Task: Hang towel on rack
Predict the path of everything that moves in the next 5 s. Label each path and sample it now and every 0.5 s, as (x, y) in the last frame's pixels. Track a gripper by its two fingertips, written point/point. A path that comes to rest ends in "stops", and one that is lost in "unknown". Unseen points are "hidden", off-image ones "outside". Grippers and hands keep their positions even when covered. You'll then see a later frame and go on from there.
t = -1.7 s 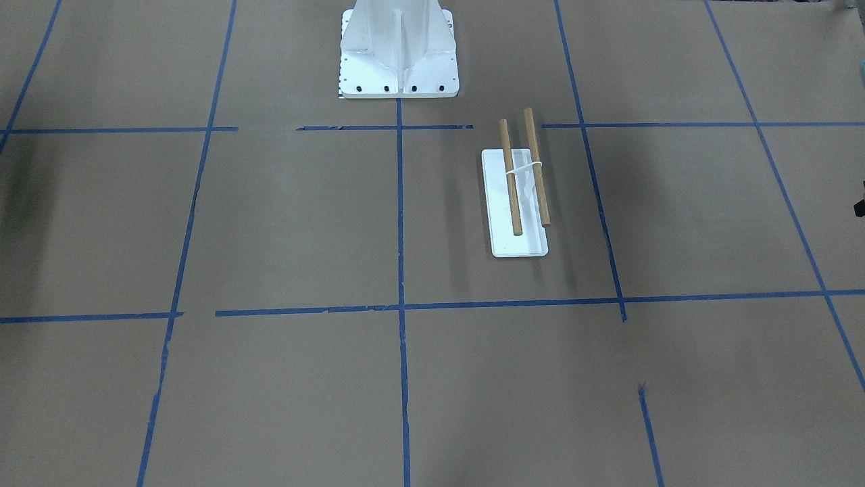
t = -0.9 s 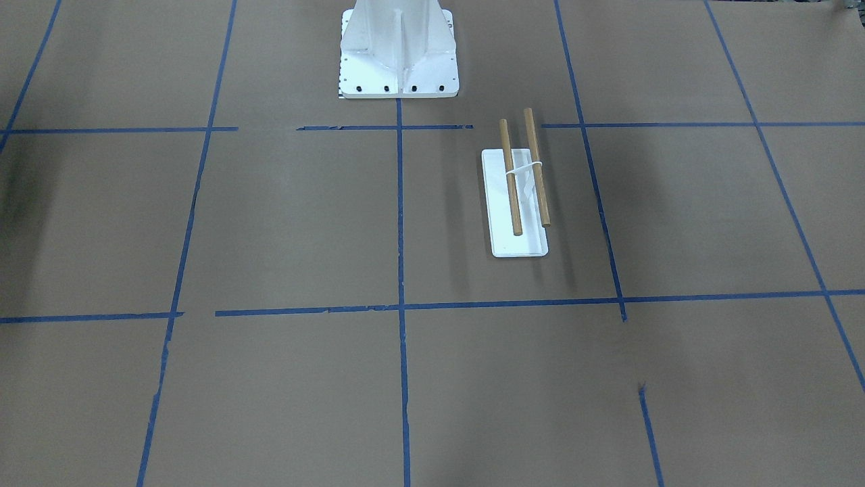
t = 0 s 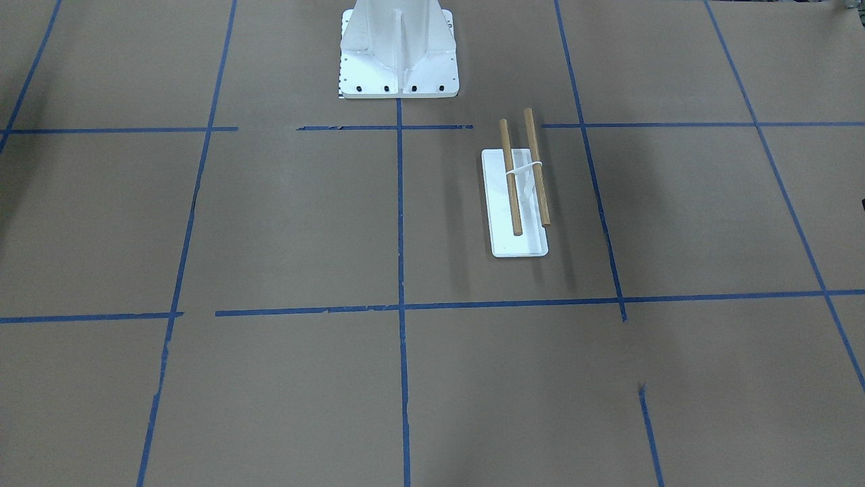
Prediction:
purple towel: hidden hidden hidden hidden hidden hidden hidden (173, 292) (310, 253) (404, 219) (430, 201)
left gripper: outside outside outside outside outside outside outside (146, 251)/(140, 258) (298, 202)/(292, 207) (403, 160)/(396, 165) (433, 137)/(426, 141)
right gripper: outside outside outside outside outside outside (841, 207)/(845, 215) (793, 214)/(797, 223) (655, 204)/(659, 214) (537, 200)/(541, 209) (468, 198)/(472, 206)

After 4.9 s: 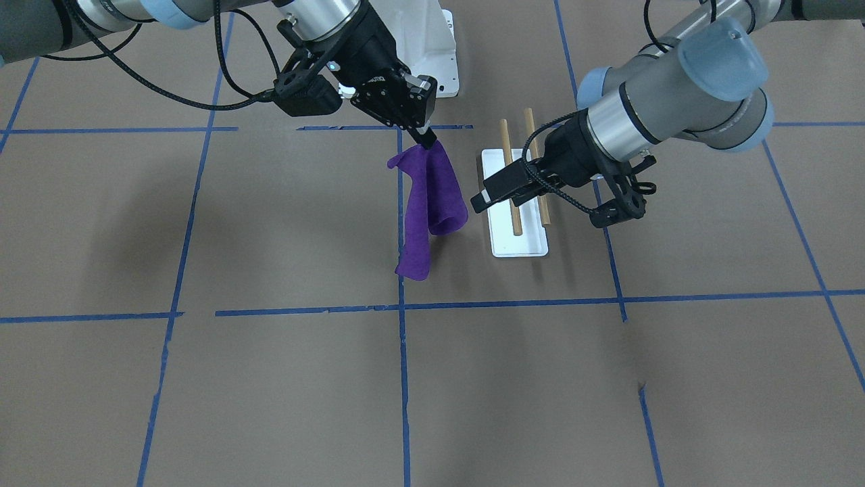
purple towel: (430, 202) (430, 198) (430, 195) (430, 192) (429, 193) (429, 193) (450, 190) (488, 184) (526, 177) (530, 186) (529, 190)
left gripper: (432, 139)/(426, 143) (433, 132)/(427, 135) (434, 124)/(428, 127) (435, 118)/(428, 120) (434, 117)/(427, 120) (433, 117)/(425, 120) (394, 117)/(375, 125) (325, 119)/(288, 134) (257, 120)/(201, 142) (236, 138)/(181, 155) outside
right gripper: (473, 202)/(477, 210) (457, 188)/(461, 196) (440, 174)/(444, 183) (425, 161)/(429, 171) (423, 155)/(427, 163) (421, 148)/(424, 156) (455, 142)/(458, 150) (517, 138)/(519, 145) (578, 134)/(580, 141) (608, 155)/(618, 165) (663, 174)/(675, 185)

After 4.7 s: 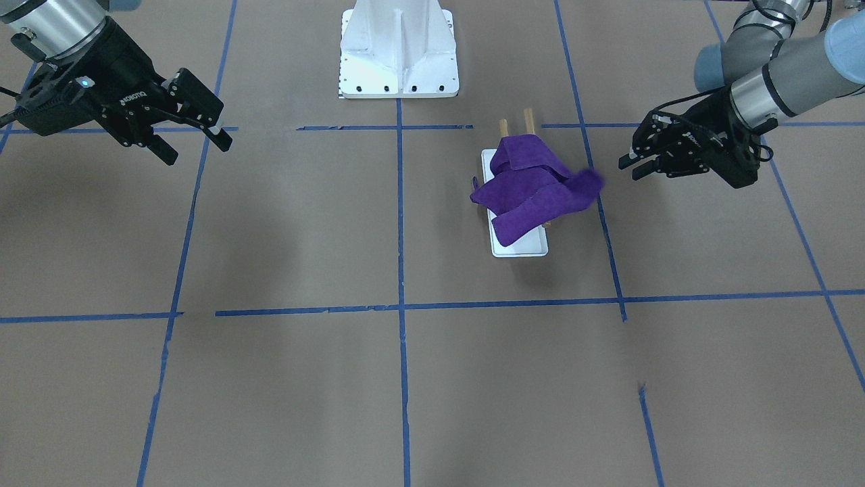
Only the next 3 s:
right gripper: (620, 164)/(634, 176) (696, 181)/(706, 192) (771, 199)/(778, 208) (835, 214)/(839, 222) outside outside outside

